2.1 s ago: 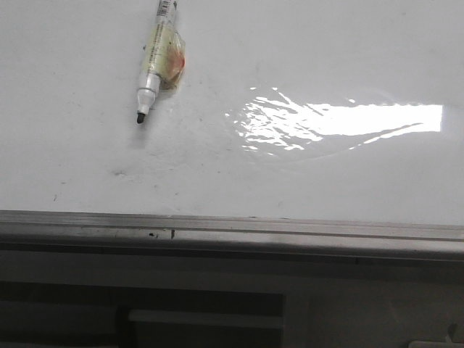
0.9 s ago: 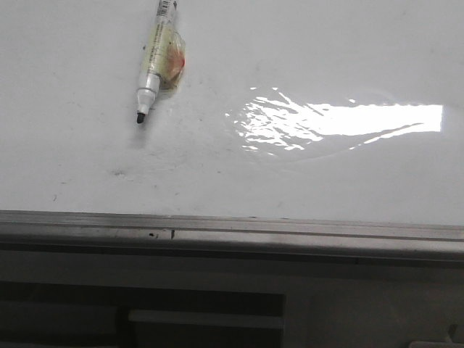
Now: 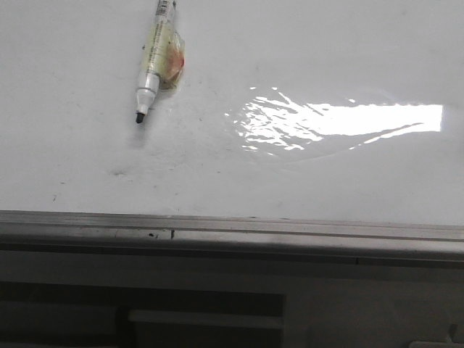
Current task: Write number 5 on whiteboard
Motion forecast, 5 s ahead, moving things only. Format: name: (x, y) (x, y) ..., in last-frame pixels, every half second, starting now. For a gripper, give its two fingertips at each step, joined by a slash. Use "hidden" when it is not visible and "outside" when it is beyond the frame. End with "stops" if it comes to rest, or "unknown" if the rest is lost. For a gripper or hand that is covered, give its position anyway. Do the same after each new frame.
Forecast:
white marker with taped red magnet: (160, 52) (160, 52) (160, 52) (162, 53) (139, 43) (115, 32) (109, 32) (128, 54) (151, 83) (168, 100) (192, 95)
left gripper: outside outside (159, 78)/(103, 90) (170, 94)/(161, 28) (135, 94)/(121, 30) (100, 93)/(82, 32) (82, 104)/(64, 38) (93, 131)/(78, 57) (113, 153)/(97, 87) (133, 162)/(112, 104) (133, 162)/(112, 103)
right gripper: outside outside outside outside outside outside outside (181, 72)/(179, 39) (108, 81)/(112, 49) (116, 101)/(119, 66) (152, 111)/(152, 75)

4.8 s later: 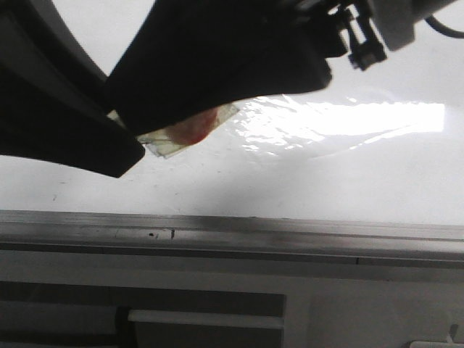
white marker with taped red magnet: (168, 100) (227, 87) (286, 74) (345, 61) (348, 40) (350, 19) (347, 55) (388, 73) (372, 118) (350, 58) (351, 5)
right gripper: (125, 119)/(125, 81) (193, 99)/(193, 65) (262, 78)/(262, 48) (331, 58)/(331, 32) (334, 38)/(334, 19) (338, 18)/(337, 5) (331, 53)/(332, 34) (368, 72)/(370, 47) (350, 123)/(354, 95) (330, 62)/(333, 37) (339, 8)/(340, 1)

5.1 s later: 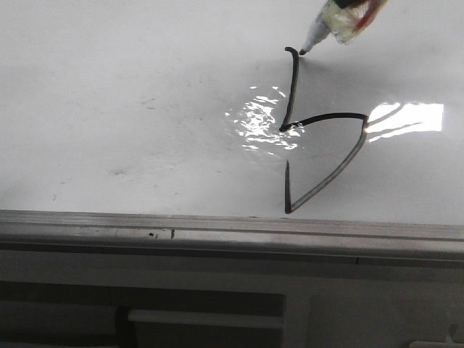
white marker with taped red magnet: (351, 0) (344, 10) (359, 8) (399, 2) (344, 27) (285, 54) (251, 76) (253, 88) (259, 78) (196, 28) (178, 79)
left gripper: outside outside outside outside outside outside (205, 126)/(189, 58) (236, 167)/(206, 99) (240, 153)/(206, 87) (209, 95)/(181, 42) (196, 130)/(209, 65)
right gripper: (341, 3)/(341, 0) (329, 12)/(329, 0) (345, 10)/(346, 0) (386, 5)/(387, 0) (326, 27)/(323, 13) (261, 51)/(255, 26) (222, 73)/(215, 41) (222, 92)/(214, 58) (226, 104)/(213, 64) outside outside

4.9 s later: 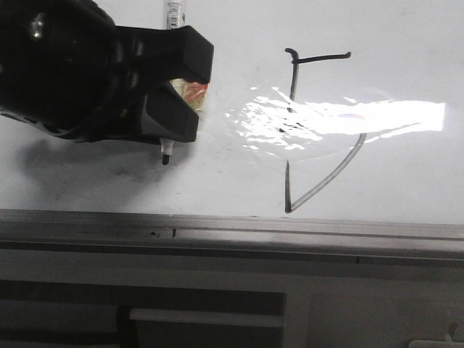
white marker with taped red magnet: (176, 75) (183, 91) (186, 98) stops

